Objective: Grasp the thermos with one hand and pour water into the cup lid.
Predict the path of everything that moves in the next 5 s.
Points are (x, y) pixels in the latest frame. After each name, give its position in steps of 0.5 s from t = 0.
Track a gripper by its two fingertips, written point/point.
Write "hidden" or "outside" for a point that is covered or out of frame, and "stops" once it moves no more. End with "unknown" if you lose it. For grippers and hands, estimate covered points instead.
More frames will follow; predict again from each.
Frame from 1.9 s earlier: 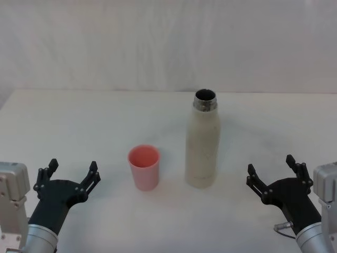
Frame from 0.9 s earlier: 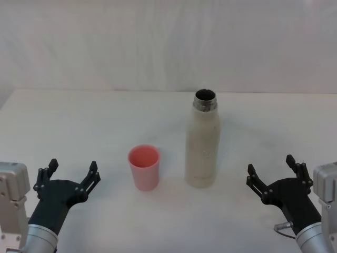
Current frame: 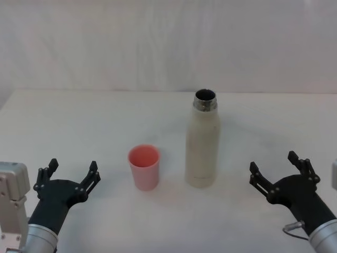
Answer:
robot's right gripper: (254, 164)/(291, 156) (250, 166)/(284, 153) (230, 168)/(261, 153) (213, 167)/(242, 152) (205, 163)/(234, 149) (202, 156)/(230, 143) (197, 151)/(226, 138) (194, 150)/(223, 136) (193, 148)/(222, 134) (192, 146)/(221, 133) (189, 145)/(218, 132)

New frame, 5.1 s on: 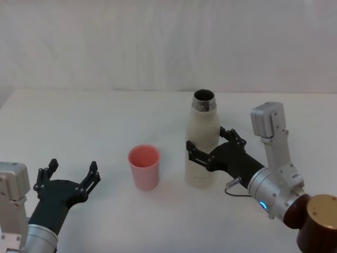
cream thermos bottle: (202, 141) (203, 141) (203, 141) (204, 140) (207, 135) (214, 125) (212, 125) (211, 125) (208, 126) (205, 128) (203, 131)
robot's right gripper: (189, 144)/(217, 131) (188, 142)/(217, 129) (189, 141)/(216, 129) (189, 141)/(216, 129) (191, 136)/(219, 124) (199, 129)/(229, 110) (197, 131)/(224, 106) (194, 137)/(217, 110) (191, 139)/(209, 111) (191, 143)/(204, 114) (191, 146)/(201, 117)

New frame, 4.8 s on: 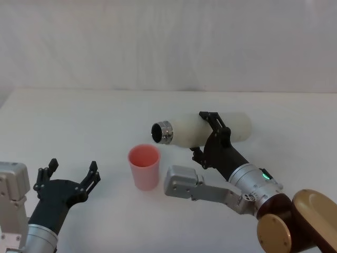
cream thermos bottle: (204, 130) (203, 132) (204, 132) (202, 130) (199, 130) (199, 130) (199, 129) (198, 128) stops
robot's right gripper: (190, 145)/(202, 116) (191, 148)/(199, 119) (193, 149)/(199, 120) (191, 147)/(196, 118) (188, 147)/(192, 118) (188, 147)/(191, 118) (189, 146)/(191, 118) (188, 146)/(190, 118) stops

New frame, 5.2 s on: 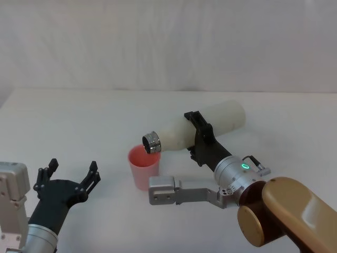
cream thermos bottle: (196, 127) (196, 127) (196, 126) (197, 126) (198, 126) (213, 122) (232, 118) (241, 117) (236, 123) (220, 131) (210, 138)
robot's right gripper: (186, 145)/(187, 117) (187, 145)/(187, 117) (187, 145)/(188, 117) (188, 145)/(189, 117) (188, 144)/(189, 116) (192, 141)/(198, 112) (214, 132)/(232, 104) (227, 127)/(255, 102) (221, 128)/(250, 110) (206, 132)/(234, 118) (195, 137)/(223, 125)

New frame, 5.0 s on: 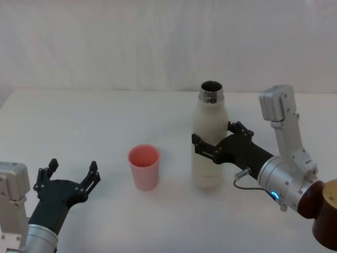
cream thermos bottle: (210, 138) (209, 142) (207, 143) (207, 145) (207, 147) stops
robot's right gripper: (195, 137)/(223, 125) (194, 142)/(222, 129) (192, 143)/(220, 130) (192, 145)/(219, 132) (192, 148)/(219, 134) (191, 149)/(220, 135) (192, 149)/(220, 135) (193, 150)/(221, 136) (197, 155)/(225, 140) (213, 165)/(243, 149) (229, 186)/(260, 170)

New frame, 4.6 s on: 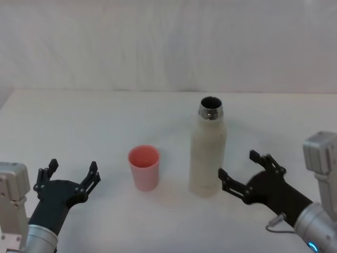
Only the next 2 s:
robot's right gripper: (219, 169)/(249, 154) (227, 188)/(259, 173) (223, 193)/(254, 178) stops

